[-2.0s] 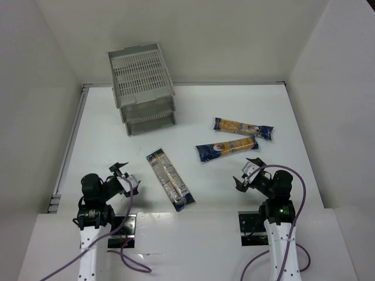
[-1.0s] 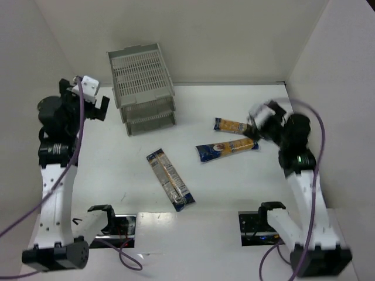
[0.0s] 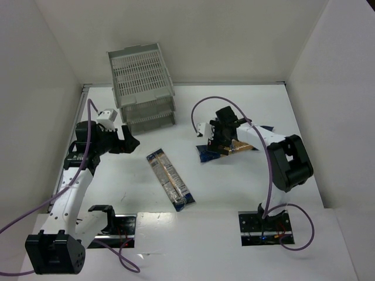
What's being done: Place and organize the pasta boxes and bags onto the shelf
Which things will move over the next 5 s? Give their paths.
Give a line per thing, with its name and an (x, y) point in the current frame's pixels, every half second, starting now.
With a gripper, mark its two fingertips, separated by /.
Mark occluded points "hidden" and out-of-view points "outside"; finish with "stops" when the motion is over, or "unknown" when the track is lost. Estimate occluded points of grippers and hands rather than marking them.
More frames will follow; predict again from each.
blue and yellow spaghetti bag: (227, 149) (219, 149) (203, 150) (201, 151) (199, 151) (177, 118) (151, 47) (143, 66) (141, 60) (141, 73) (141, 73)
robot's left gripper: (122, 141)/(139, 142) (122, 141)/(139, 142) (121, 140)/(138, 142) (120, 139)/(137, 141) (119, 140)/(136, 141) (112, 138)/(130, 139) (109, 136)/(127, 137) stops
robot's right gripper: (219, 152)/(222, 134) (218, 150)/(218, 147) (188, 153)/(192, 136) (196, 160)/(200, 143) (196, 153)/(198, 148) (174, 133)/(177, 128) (145, 48)/(151, 44) (136, 66)/(142, 65) (135, 60)/(140, 59) (132, 61)/(146, 60) (133, 60)/(150, 52)

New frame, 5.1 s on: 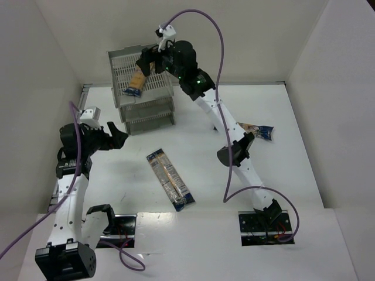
spaghetti bag with white label: (171, 179) (171, 179) (170, 179) (170, 180) (168, 181) (168, 181) (168, 176) (167, 167) (158, 136) (154, 128) (150, 117)
robot's left gripper: (109, 134)/(127, 134) (96, 136)/(115, 135) (90, 137)/(110, 135) (89, 137)/(110, 135) (87, 137)/(108, 135) (88, 137)/(108, 135) (87, 137)/(108, 135) (87, 137)/(107, 135) (86, 137)/(107, 135) (95, 137)/(114, 136) (124, 138)/(138, 140)
robot's right gripper: (136, 63)/(153, 54) (191, 155)/(203, 142) (169, 179)/(181, 166) (169, 180)/(183, 168) (166, 188)/(179, 175) (165, 191)/(178, 177) (161, 182)/(163, 179) (166, 167)/(169, 165) (157, 136)/(161, 135) (154, 131)/(158, 130) (149, 117)/(153, 117)

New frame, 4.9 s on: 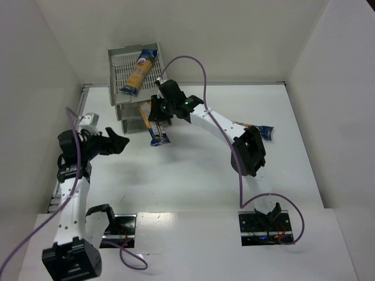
spaghetti bag with white label: (151, 118) (147, 115) (147, 114) (149, 113) (145, 105) (142, 99) (142, 97) (140, 93) (139, 89) stops
robot's left gripper: (113, 138)/(129, 139) (140, 130)/(153, 130) (151, 133)/(154, 132) (151, 131)/(155, 129) (145, 117)/(148, 116) (139, 114)/(150, 110) (117, 110)/(134, 105) (101, 119)/(119, 112) (103, 122)/(119, 114) (124, 122)/(138, 119) (105, 126)/(120, 117)
robot's right gripper: (149, 119)/(153, 119) (146, 117)/(150, 117) (146, 116)/(150, 116) (138, 115)/(153, 115) (142, 108)/(157, 103) (159, 123)/(160, 123) (142, 140)/(142, 140) (141, 124)/(141, 124) (136, 110)/(136, 110) (147, 130)/(156, 113) (223, 126)/(235, 113)

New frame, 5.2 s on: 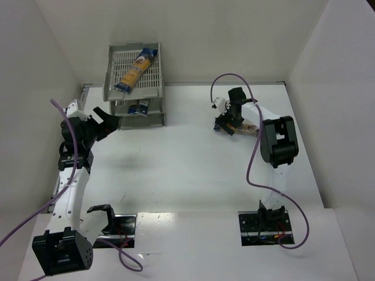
blue and yellow spaghetti bag: (243, 129) (237, 131) (183, 157) (182, 157) (163, 155) (152, 149) (152, 142) (153, 145) (153, 143) (154, 136) (150, 131)
robot's left gripper: (102, 126)/(117, 117) (102, 126)/(117, 118) (103, 129)/(118, 121) (94, 129)/(109, 120) (87, 128)/(102, 118) (103, 129)/(117, 122) (136, 150)/(146, 142) (142, 155)/(148, 142) (143, 154)/(148, 141) (124, 138)/(137, 130) (107, 142)/(123, 133)
robot's right gripper: (229, 133)/(238, 120) (224, 130)/(227, 125) (179, 160)/(184, 145) (188, 163)/(188, 159) (163, 159)/(166, 154) (152, 154)/(157, 151) (150, 144)/(156, 143) (156, 153)/(162, 152) (153, 148)/(158, 148) (156, 140)/(162, 139) (148, 134)/(155, 133)

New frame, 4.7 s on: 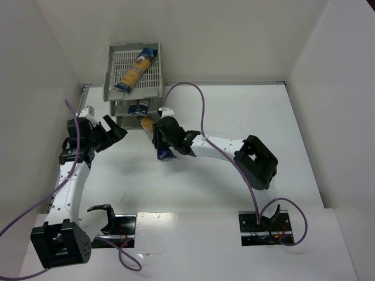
blue and yellow spaghetti bag: (154, 133) (147, 130) (144, 135) (144, 135) (143, 133) (141, 116) (141, 105) stops
robot's left gripper: (111, 140)/(126, 131) (108, 143)/(123, 134) (109, 144)/(124, 135) (109, 144)/(124, 135) (109, 144)/(124, 135) (107, 143)/(122, 134) (105, 142)/(120, 133) (106, 140)/(121, 131) (104, 142)/(119, 135) (73, 150)/(90, 137) (60, 154)/(76, 138)
robot's right gripper: (153, 140)/(160, 139) (145, 137)/(152, 136) (134, 142)/(150, 135) (146, 160)/(146, 160) (151, 168)/(151, 168) (143, 148)/(143, 148) (138, 132)/(138, 132) (120, 133)/(120, 132) (176, 169)/(179, 148) (237, 152)/(252, 141) (256, 157)/(274, 152)

